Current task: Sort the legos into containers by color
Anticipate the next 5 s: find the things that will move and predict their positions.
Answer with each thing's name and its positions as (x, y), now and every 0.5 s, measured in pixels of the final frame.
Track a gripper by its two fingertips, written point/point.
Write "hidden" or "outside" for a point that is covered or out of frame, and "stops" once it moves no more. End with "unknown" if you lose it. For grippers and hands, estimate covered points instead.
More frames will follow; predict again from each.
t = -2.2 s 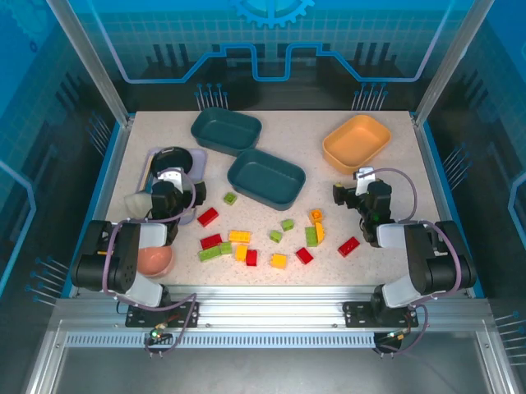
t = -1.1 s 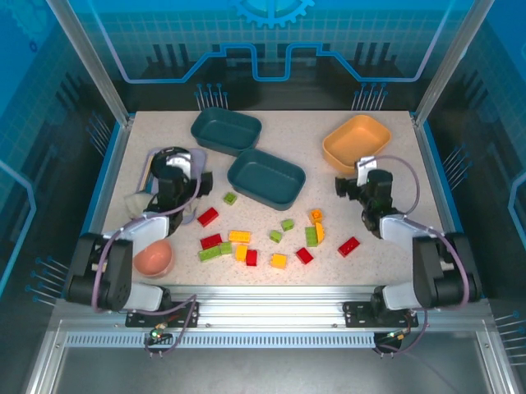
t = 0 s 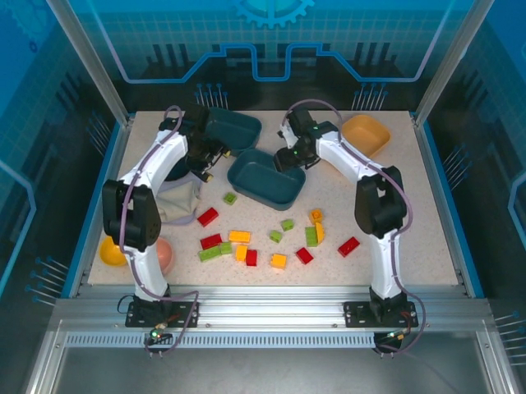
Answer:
dark teal container: (226, 131) (226, 130) (226, 129) (226, 128) (225, 127) (225, 127) (225, 127) (238, 139) (241, 155) (237, 161) (234, 160)
dark teal container: (266, 179) (269, 176) (271, 174) (285, 170) (302, 165) (303, 167) (301, 167) (301, 168) (297, 164) (291, 164) (288, 166)
small green lego: (230, 198) (230, 198) (230, 198) (230, 198) (230, 198) (230, 198) (230, 198) (230, 198) (228, 200) (226, 204) (225, 208)
robot's left gripper: (211, 176)/(225, 158) (212, 171)/(224, 154) (215, 164)/(228, 147) (221, 158)/(232, 143) (225, 151)/(232, 143) (220, 152)/(232, 137) (225, 151)/(230, 142) (227, 155)/(228, 154) (219, 173)/(220, 173) (210, 180)/(211, 180) (210, 171)/(211, 171)
robot's right gripper: (279, 167)/(295, 162) (278, 168)/(290, 163) (287, 170)/(290, 168) (322, 164)/(323, 164) (324, 167)/(325, 167) (325, 169)/(326, 169) (322, 172)/(323, 172) (321, 173)/(323, 173) (323, 171)/(325, 171) (305, 170)/(306, 170) (308, 170)/(310, 170)

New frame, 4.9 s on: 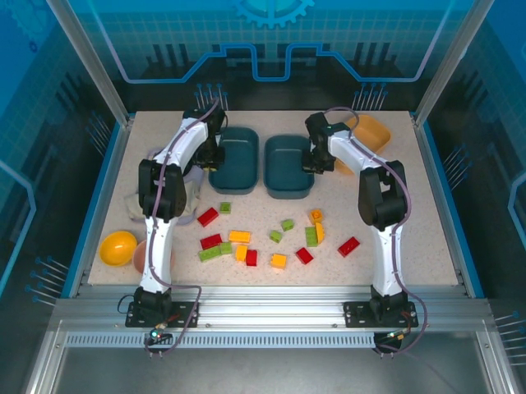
orange container: (357, 144) (357, 144) (357, 144) (357, 144) (347, 153) (335, 162) (330, 164) stops
long red lego: (348, 246) (348, 246) (348, 246) (348, 246) (348, 246) (348, 246) (348, 246) (348, 246) (349, 247) (343, 226) (328, 175)
robot's left gripper: (210, 170)/(211, 170) (206, 169)/(215, 170) (209, 152)/(235, 149) (240, 173)/(264, 164) (231, 183)/(254, 172) (220, 191)/(243, 179) (216, 197)/(239, 185) (248, 218)/(270, 213) (253, 220)/(276, 217) (250, 216)/(274, 213) (255, 175)/(280, 165)
robot's right gripper: (310, 172)/(311, 172) (302, 167)/(310, 168) (356, 146)/(371, 156) (361, 160)/(371, 168) (370, 170)/(371, 170) (352, 174)/(353, 174) (348, 169)/(364, 171) (349, 234)/(368, 247) (342, 238)/(356, 250) (342, 232)/(349, 236) (322, 162)/(329, 164)

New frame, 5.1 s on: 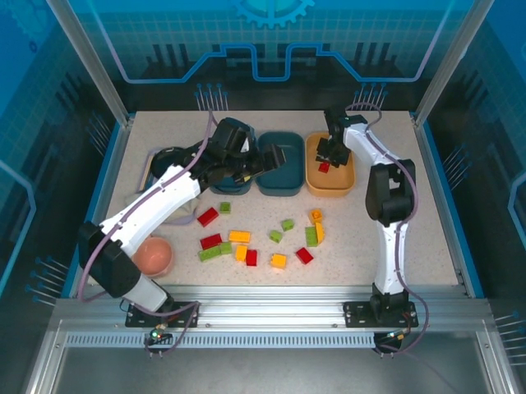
long yellow lego: (239, 236) (239, 236) (239, 236) (239, 236) (240, 228) (241, 205) (242, 183) (235, 175) (228, 172) stops
robot's left gripper: (255, 172)/(280, 161) (245, 184)/(270, 171) (221, 246)/(237, 224) (235, 246)/(242, 226) (238, 243)/(243, 228) (240, 240)/(243, 232) (245, 197)/(250, 189) (224, 167)/(231, 162) (221, 174)/(237, 165) (231, 171)/(257, 160) (209, 221)/(234, 212)
robot's right gripper: (322, 162)/(328, 165) (320, 157)/(336, 162) (283, 208)/(300, 200) (281, 235)/(297, 225) (281, 235)/(297, 225) (281, 234)/(296, 225) (280, 211)/(298, 205) (273, 159)/(293, 163) (286, 184)/(306, 188) (284, 216)/(300, 222) (281, 221)/(294, 231)

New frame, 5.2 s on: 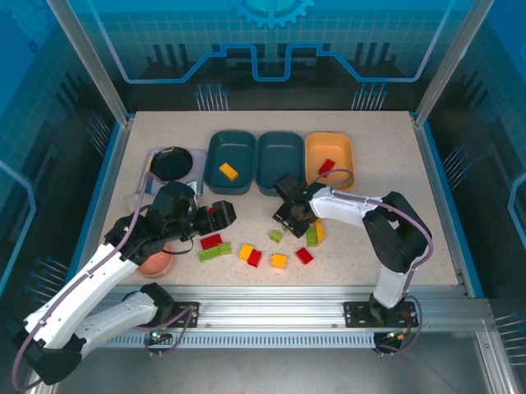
small green lego: (287, 224) (287, 221) hidden hidden (279, 172) stops
small red lego: (304, 255) (304, 255) (304, 255) (304, 255) (304, 255) (304, 255) hidden hidden (330, 182) stops
robot's left gripper: (208, 221)/(233, 213) (209, 222)/(234, 213) (214, 198)/(239, 184) (211, 196)/(234, 179) (209, 198)/(232, 181) (226, 243)/(251, 237) (229, 245)/(254, 238) (228, 243)/(253, 236) (248, 205)/(274, 195) (250, 199)/(276, 188) (230, 226)/(254, 211)
robot's right gripper: (281, 221)/(292, 231) (283, 221)/(286, 224) (268, 169)/(272, 170) (272, 174)/(283, 176) (275, 155)/(293, 158) (302, 257)/(325, 249) (296, 262)/(314, 255) (299, 258)/(306, 255) (325, 182)/(333, 183) (326, 185)/(338, 188) (310, 163)/(329, 166)

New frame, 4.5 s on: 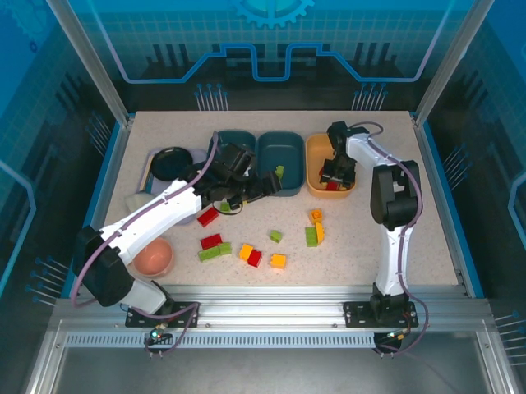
small yellow lego: (246, 251) (246, 251) (245, 241) (243, 231) (235, 204) (223, 171) (225, 178) (226, 181) stops
robot's left gripper: (250, 199)/(276, 188) (229, 227)/(253, 212) (237, 261)/(250, 237) (243, 260)/(249, 247) (230, 208)/(236, 197) (217, 174)/(226, 167) (216, 181)/(227, 176) (215, 176)/(231, 168) (212, 192)/(235, 178) (202, 222)/(221, 204) (207, 212)/(226, 194)
robot's right gripper: (326, 185)/(338, 188) (309, 164)/(328, 166) (283, 246)/(304, 236) (285, 245)/(305, 235) (281, 224)/(302, 216) (268, 189)/(292, 188) (271, 193)/(295, 194) (284, 205)/(307, 206) (268, 237)/(286, 227) (272, 240)/(281, 234) (278, 199)/(283, 197)

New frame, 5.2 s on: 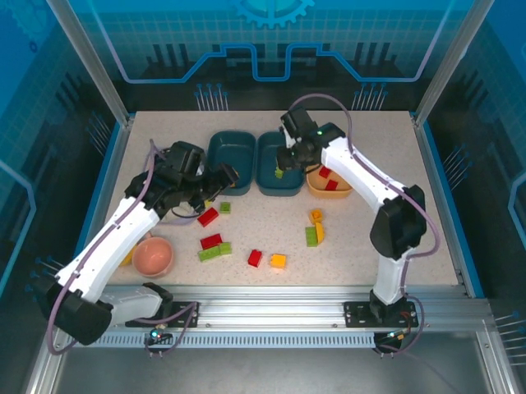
square yellow lego: (279, 261) (279, 261) (279, 261) (279, 261) (279, 261) (280, 257) (263, 217) (236, 176) (239, 176) (240, 181) (240, 181)
robot's left gripper: (214, 198)/(234, 180) (220, 193)/(240, 176) (223, 208)/(244, 193) (254, 267)/(271, 247) (274, 273)/(286, 254) (277, 268)/(283, 259) (268, 219)/(273, 211) (228, 171)/(235, 166) (236, 179)/(244, 175) (232, 179)/(247, 172) (199, 202)/(223, 187)
robot's right gripper: (283, 165)/(289, 164) (267, 177)/(274, 178) (267, 167)/(282, 167) (291, 233)/(308, 224) (310, 244)/(327, 234) (312, 248)/(330, 239) (308, 227)/(327, 218) (286, 201)/(304, 199) (279, 196)/(297, 196) (273, 215)/(291, 209) (255, 271)/(269, 249)

